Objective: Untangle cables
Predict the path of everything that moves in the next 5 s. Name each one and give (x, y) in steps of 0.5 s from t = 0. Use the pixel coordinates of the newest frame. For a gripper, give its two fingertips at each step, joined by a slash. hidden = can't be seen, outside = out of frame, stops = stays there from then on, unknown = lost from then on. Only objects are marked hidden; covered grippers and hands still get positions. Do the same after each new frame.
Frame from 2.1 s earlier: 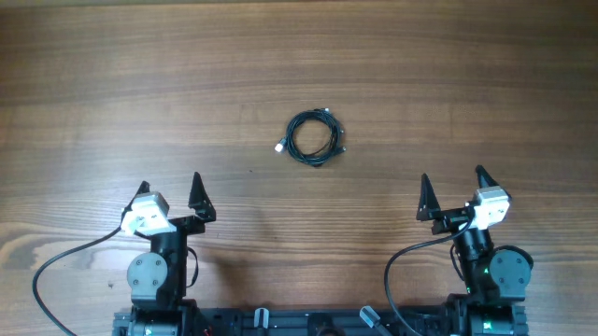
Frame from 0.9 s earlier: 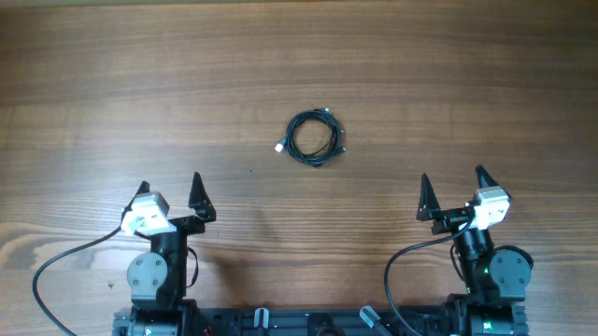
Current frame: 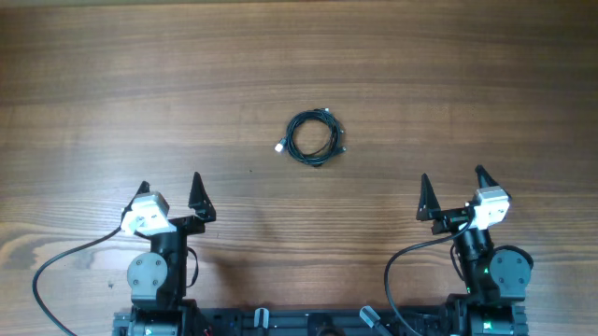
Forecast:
robot's left gripper: (148, 182)/(196, 174) (148, 182)/(196, 174) (152, 180)/(199, 173) (153, 180)/(200, 173) (162, 177)/(209, 175) (143, 163)/(196, 163) (121, 107)/(184, 106) (93, 20)/(170, 27) outside/(201, 8) outside/(206, 5) outside/(215, 4)

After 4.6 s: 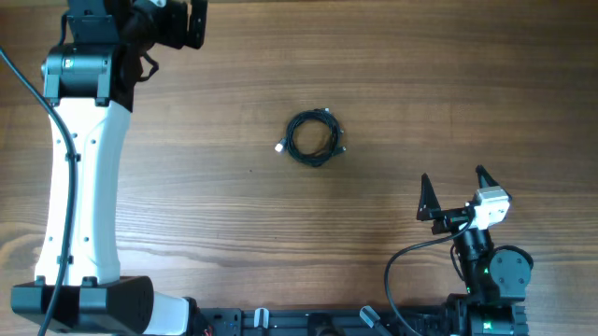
robot's left gripper: outside/(206, 1) outside/(215, 4) outside/(215, 6) outside/(216, 8) (189, 7)/(241, 23) (210, 12)/(260, 30) (213, 16)/(262, 32) (216, 21)/(264, 37) outside (205, 24)/(255, 43) (192, 35)/(245, 54)
robot's right gripper: (425, 175)/(476, 167) (425, 175)/(476, 167) (428, 173)/(475, 168) (458, 153)/(514, 148) (485, 57)/(552, 55) outside (454, 8)/(511, 8) (449, 13)/(505, 12) outside outside outside

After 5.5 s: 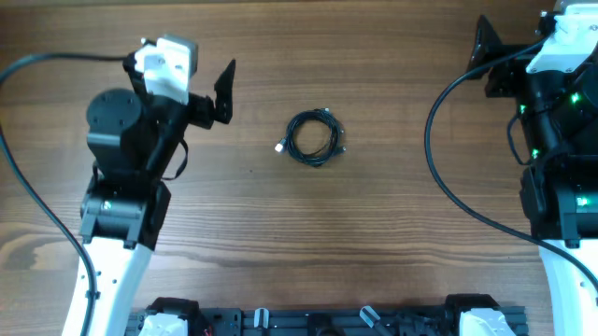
robot's left gripper: (172, 42)/(233, 62) (178, 63)/(234, 81) (193, 94)/(242, 99) (236, 110)/(275, 117) (251, 122)/(289, 128) (266, 113)/(300, 118) (266, 123)/(302, 128) (269, 124)/(304, 130) (271, 129)/(303, 135) (286, 135)/(317, 143) (283, 133)/(309, 140)
robot's right gripper: (482, 18)/(554, 15) (467, 37)/(532, 37) (461, 47)/(523, 49) (448, 65)/(503, 68) (428, 73)/(478, 74) (421, 78)/(470, 78) stops

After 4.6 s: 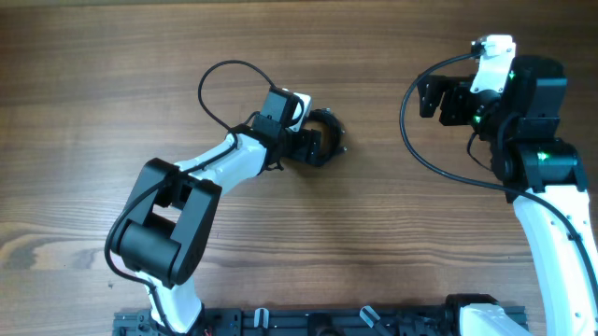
black tangled cable bundle: (313, 137) (313, 137) (314, 138) (317, 138) (321, 139) (315, 108) (315, 97) (318, 97) (318, 97) (318, 98) (324, 103)
robot's left gripper: (289, 135)/(319, 144) (280, 132)/(306, 139) (282, 130)/(298, 135) (295, 132)/(295, 133) (300, 130)/(300, 130) (298, 92)/(298, 92) (294, 86)/(294, 86) (298, 85)/(299, 85) (298, 86)/(298, 86) (298, 88)/(298, 88) (304, 92)/(304, 92)
robot's right gripper: (419, 78)/(468, 78) (419, 79)/(467, 78) (419, 79)/(467, 78) (419, 79)/(467, 78) (418, 82)/(467, 81) (410, 91)/(454, 93) (398, 91)/(438, 94) (393, 90)/(424, 112) (402, 99)/(435, 123) (390, 100)/(427, 109) (370, 109)/(399, 102)

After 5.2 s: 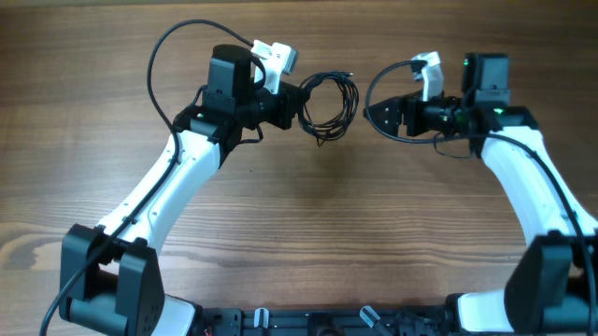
black tangled cable bundle: (328, 106) (333, 105) (330, 104) (328, 104) (330, 104) (331, 104) (345, 105) (370, 103) (358, 100) (335, 97) (330, 100)
robot's left gripper: (308, 94)/(308, 94) (311, 92)/(311, 92) (310, 91)/(311, 92) (309, 91)/(310, 91) (314, 93)/(314, 93) (314, 93)/(315, 93) (300, 85)/(300, 85) (244, 64)/(246, 64) (247, 67)/(263, 73) (265, 74)/(280, 81) (298, 83)/(307, 89)
robot's right gripper: (364, 113)/(390, 105) (341, 113)/(358, 106) (347, 111)/(358, 108) (346, 111)/(362, 108) (338, 114)/(353, 111) (341, 112)/(342, 112) (364, 112)/(365, 112) (390, 111)/(391, 111) (363, 109)/(363, 109) (356, 105)/(356, 105) (347, 108)/(347, 107)

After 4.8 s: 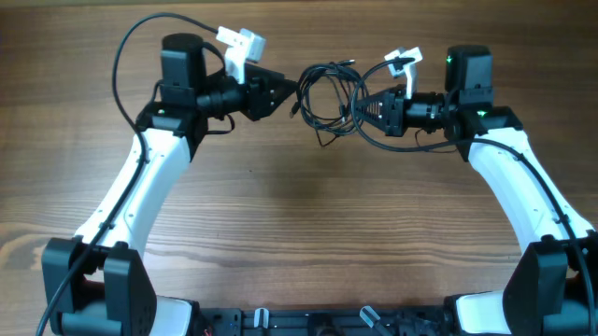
black tangled cable bundle: (331, 100) (330, 100) (329, 100) (332, 99) (333, 99) (333, 102) (330, 104) (327, 103) (366, 113) (368, 107) (335, 96)
robot's left gripper: (287, 79)/(298, 86) (299, 83)/(307, 89) (296, 81)/(303, 86) (313, 81)/(316, 84) (319, 84)/(319, 84) (317, 80)/(330, 101) (323, 90)/(323, 90) (296, 80)/(296, 80) (217, 63)/(217, 63) (207, 64)/(219, 68) (233, 71)/(249, 81)
robot's right gripper: (350, 108)/(350, 108) (346, 107)/(347, 107) (345, 108)/(345, 108) (345, 109)/(345, 109) (344, 109)/(345, 109) (344, 109)/(345, 109) (344, 109)/(345, 109) (350, 111)/(350, 111) (383, 113)/(384, 113) (380, 105)/(381, 105) (347, 95)/(347, 95)

